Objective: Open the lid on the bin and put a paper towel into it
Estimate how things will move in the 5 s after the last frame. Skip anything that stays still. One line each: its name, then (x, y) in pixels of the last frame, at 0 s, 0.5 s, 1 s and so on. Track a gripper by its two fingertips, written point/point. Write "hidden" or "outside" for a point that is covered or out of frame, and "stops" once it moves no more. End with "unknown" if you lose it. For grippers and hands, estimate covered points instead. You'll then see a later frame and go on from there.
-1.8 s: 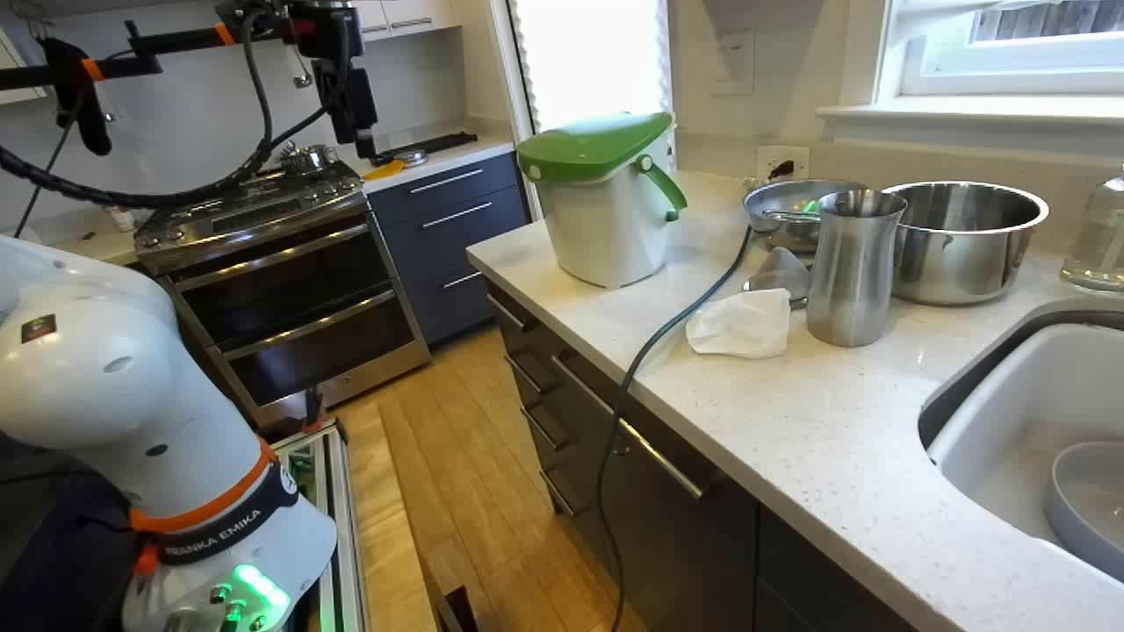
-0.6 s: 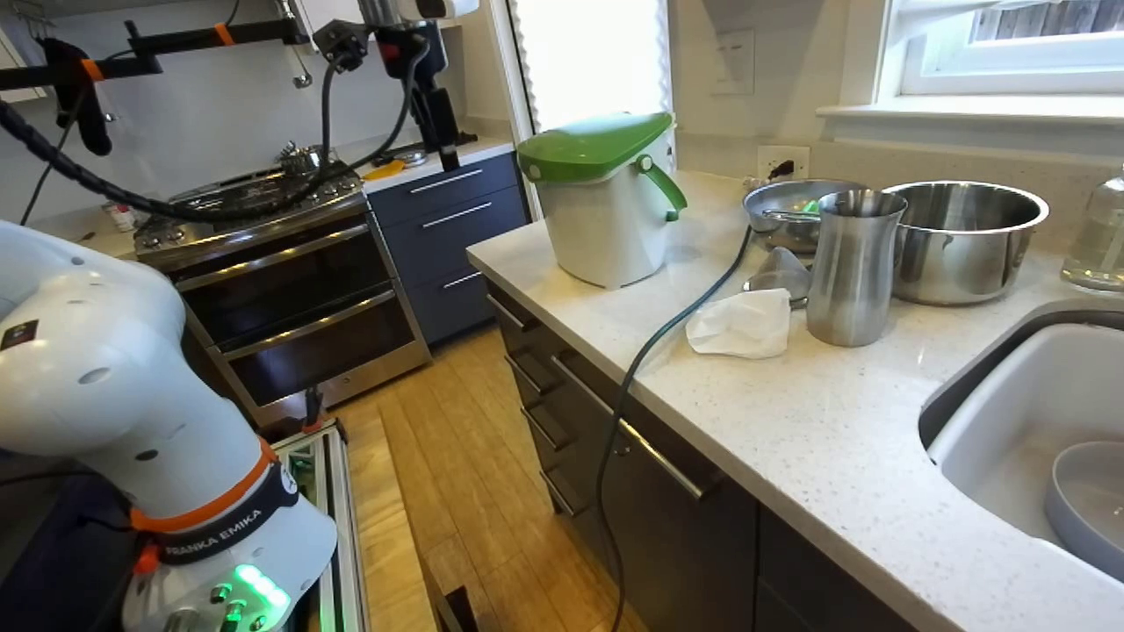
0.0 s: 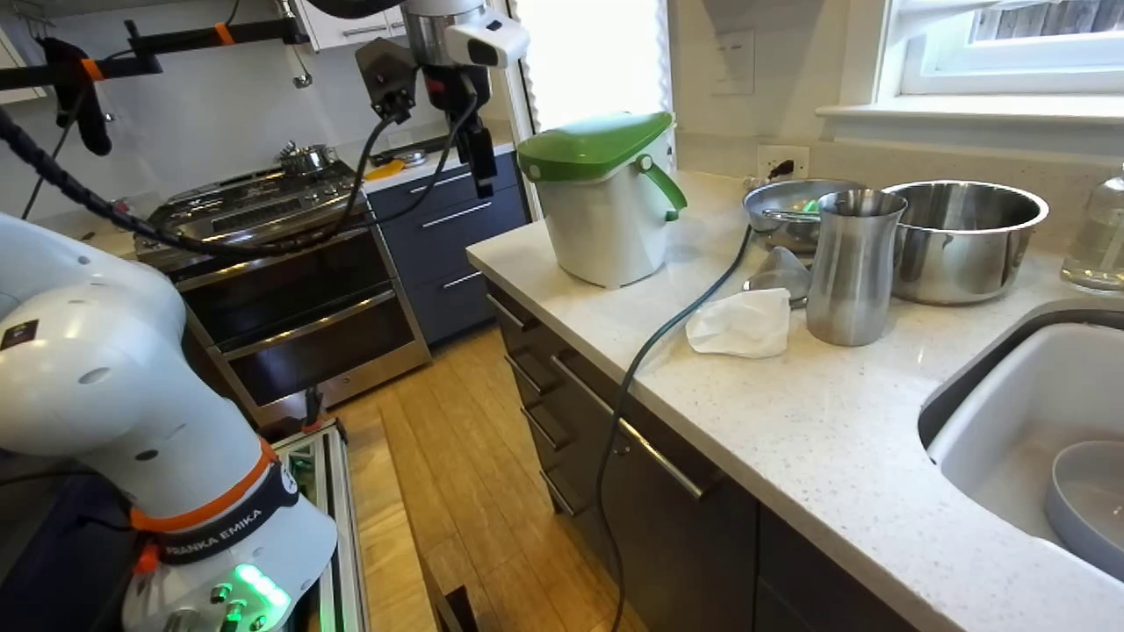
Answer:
green bin lid: (594, 144) (594, 144) (594, 144) (594, 144) (594, 144) (594, 144) (594, 144) (599, 142) (604, 133) (611, 103) (617, 81)
gripper: (487, 198)/(469, 166) (496, 204)/(477, 161) (499, 202)/(480, 158) (516, 189)/(495, 141) (525, 191)/(510, 140) (523, 197)/(513, 144) (527, 189)/(517, 134) (531, 183)/(523, 127) (532, 168)/(523, 111) (543, 125)/(523, 70) (560, 99)/(532, 52)

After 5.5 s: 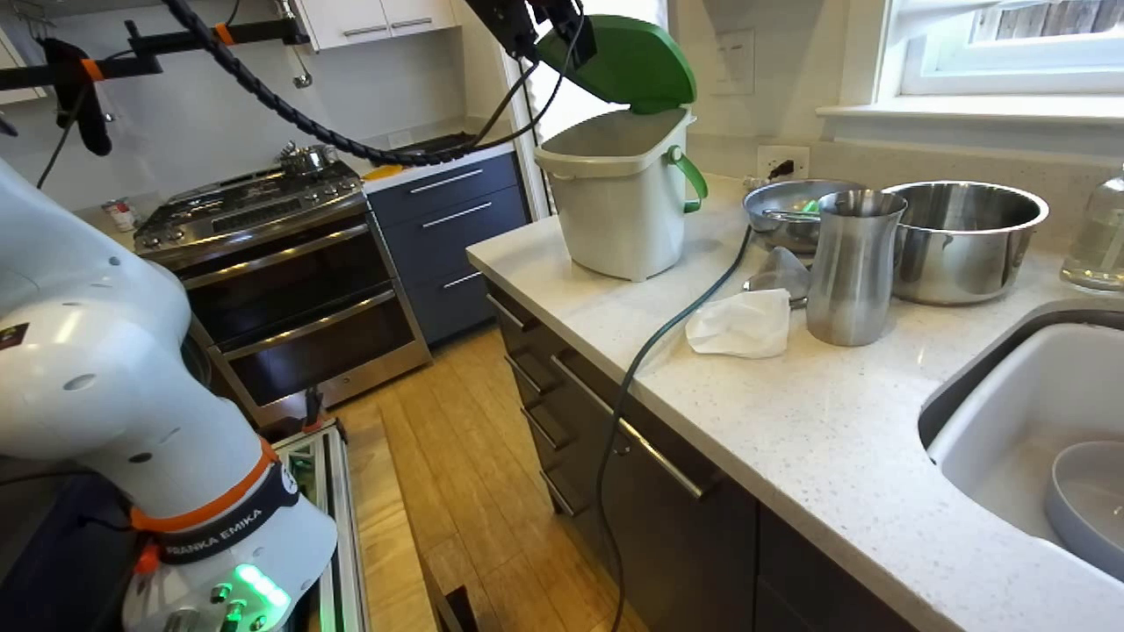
green bin lid: (623, 60) (634, 48) (642, 41) stops
gripper: (579, 66)/(543, 25) (587, 35)/outside (606, 16)/outside (612, 7)/outside (613, 2)/outside (614, 8)/outside (618, 13)/outside (619, 53)/(575, 42) (620, 72)/(577, 58) (703, 101)/(655, 95) (744, 247)/(704, 218)

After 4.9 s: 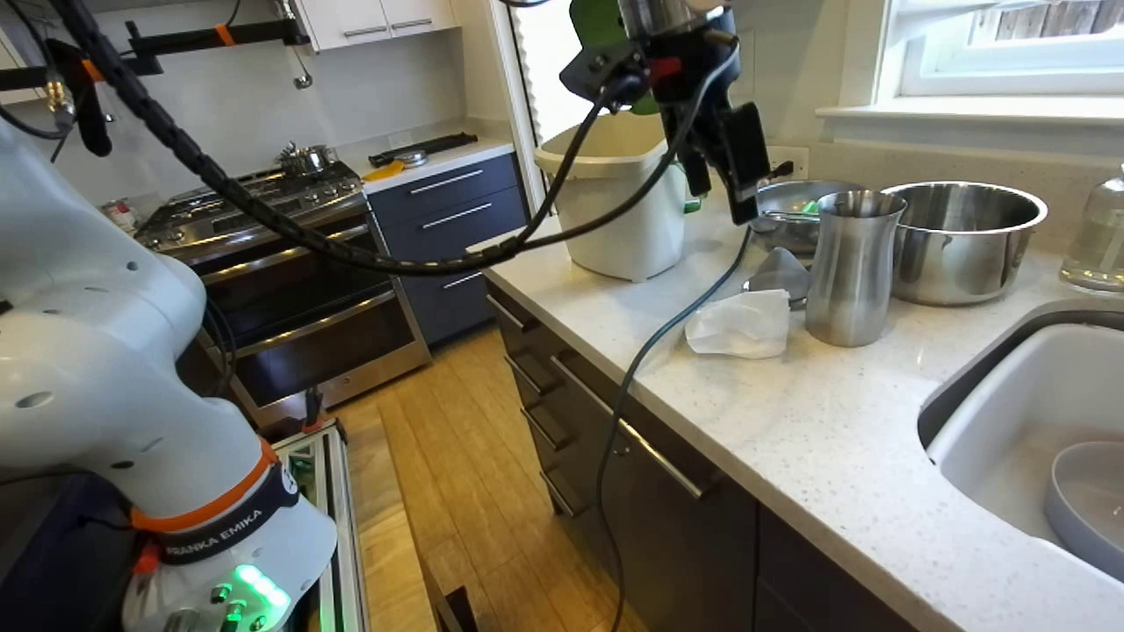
white paper towel: (741, 325) (741, 325) (741, 325) (741, 325) (745, 328) (747, 288) (714, 183) (630, 113) (581, 105) hidden hidden
gripper: (746, 216)/(703, 192) (721, 299)/(691, 261) (722, 327)/(695, 287) (733, 331)/(713, 301) (723, 323)/(719, 316) (731, 282)/(730, 282) (692, 151)/(691, 151) (605, 79)/(605, 79) (560, 80)/(556, 80) (582, 56)/(547, 60) outside/(532, 2)

